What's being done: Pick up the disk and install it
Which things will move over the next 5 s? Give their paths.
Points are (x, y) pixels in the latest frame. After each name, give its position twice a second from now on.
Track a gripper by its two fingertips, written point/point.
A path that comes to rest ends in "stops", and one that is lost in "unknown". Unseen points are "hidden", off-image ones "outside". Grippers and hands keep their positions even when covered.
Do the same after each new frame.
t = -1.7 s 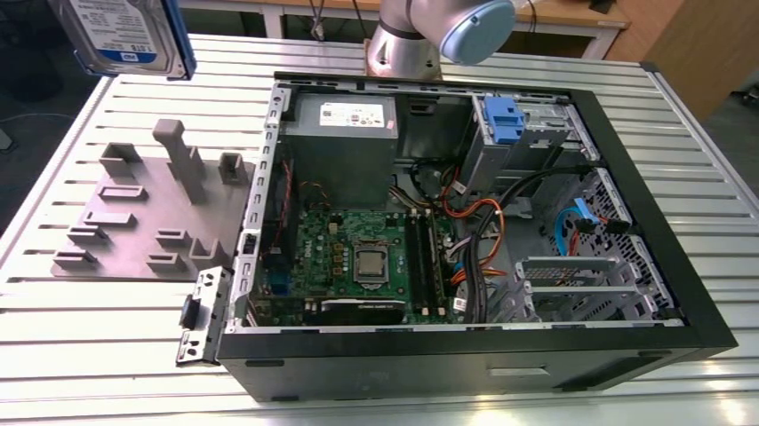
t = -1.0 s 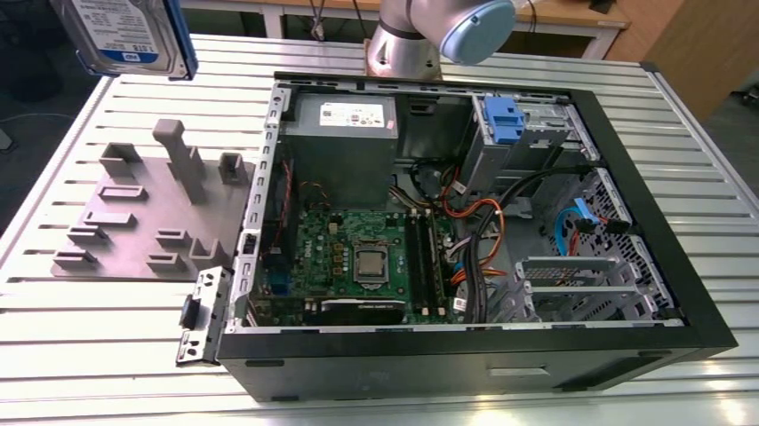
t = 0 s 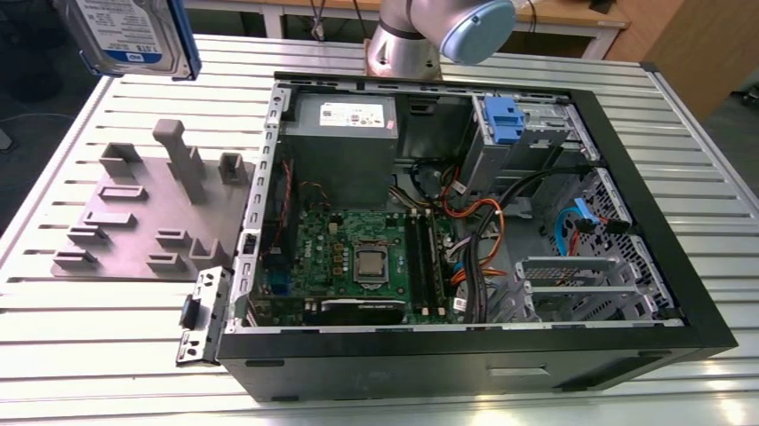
hard disk in blue caddy: (126, 11) (128, 11) (130, 11) (132, 11) (136, 11) (138, 11) (139, 12) (139, 16) (138, 20) (137, 23) (135, 27)

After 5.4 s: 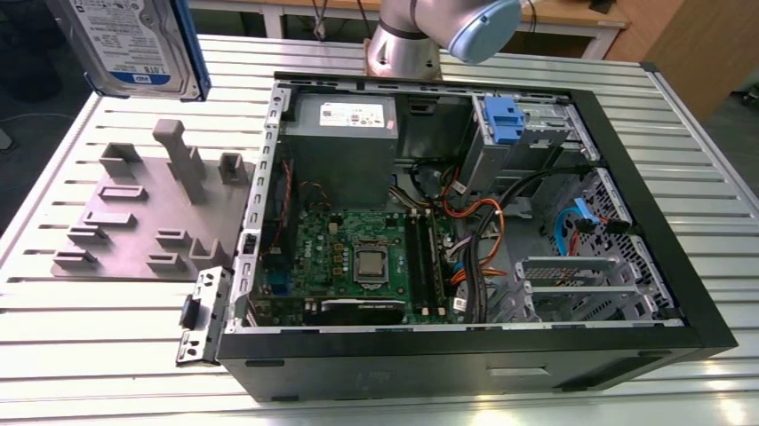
hard disk in blue caddy: (134, 30) (138, 30) (141, 30) (145, 31) (148, 31) (151, 31) (153, 31) (155, 31) (159, 31) stops

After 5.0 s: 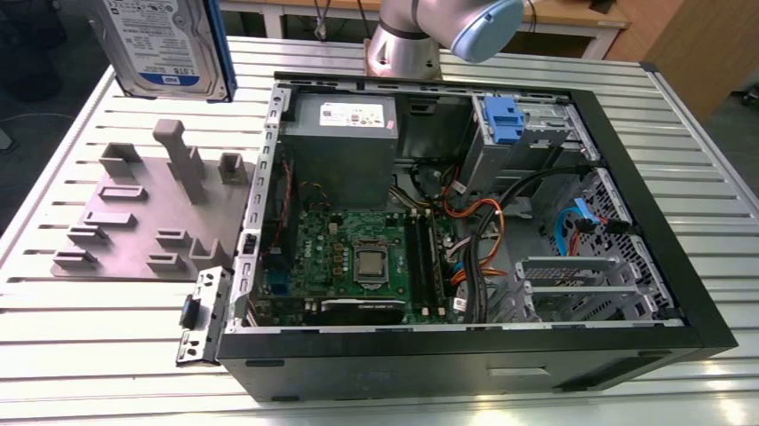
hard disk in blue caddy: (163, 31) (164, 32) (165, 34) (166, 36) (169, 37) (172, 38) (175, 39) (179, 41) (182, 41) stops

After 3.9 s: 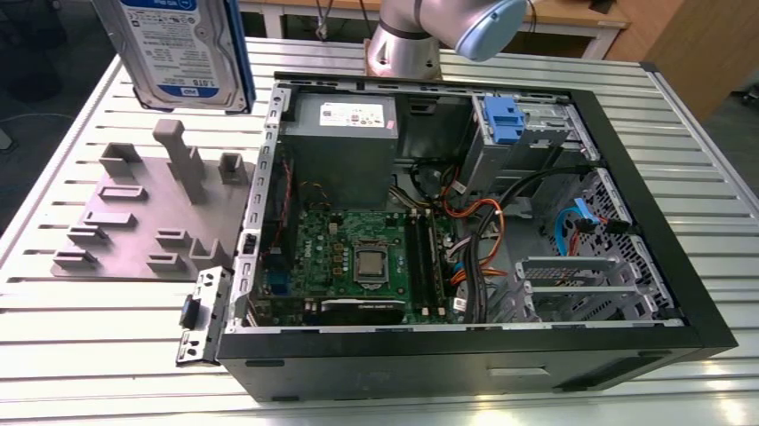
hard disk in blue caddy: (181, 41) (184, 42) (187, 42) (190, 42) (192, 42) (194, 43) (197, 43) (200, 43) (204, 43) (209, 43) (212, 43)

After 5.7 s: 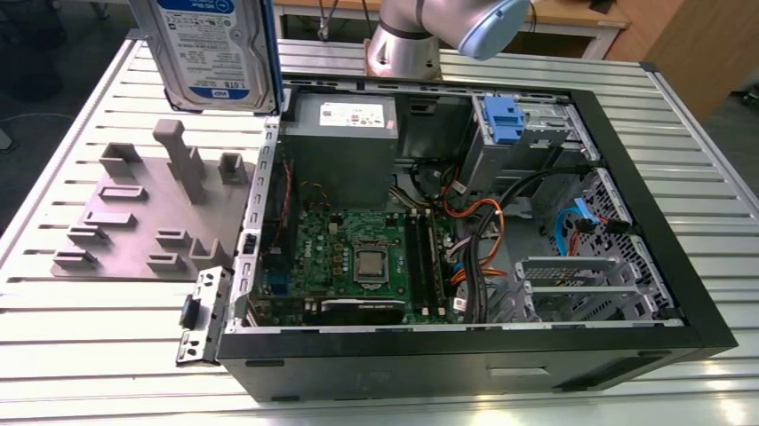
hard disk in blue caddy: (212, 44) (212, 47) (211, 50) (211, 53) (216, 53) (221, 54) (226, 54) (227, 54) stops
gripper: outside outside outside outside/(144, 2) outside/(149, 2) outside/(158, 3) outside/(163, 3) outside/(164, 3) outside/(167, 3) stops

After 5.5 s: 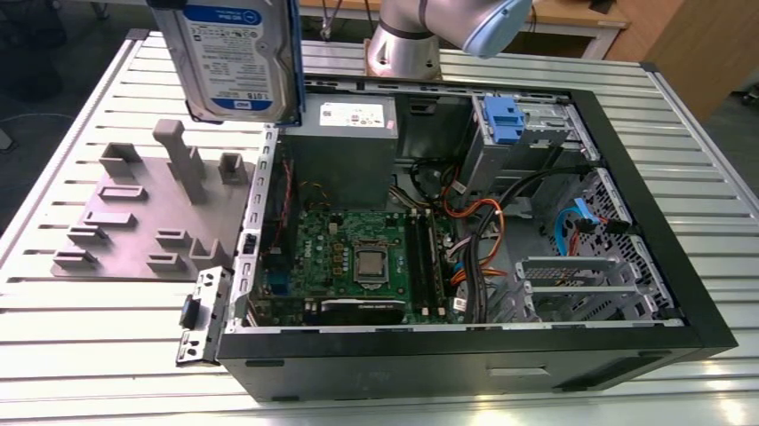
hard disk in blue caddy: (236, 54) (239, 54) (245, 54) (248, 57) (250, 61) (254, 61) (257, 62) (261, 63) stops
gripper: outside/(174, 4) outside/(178, 4) outside/(185, 5) outside/(190, 7) outside/(189, 12) outside/(193, 15) outside/(199, 15) outside/(205, 15) stops

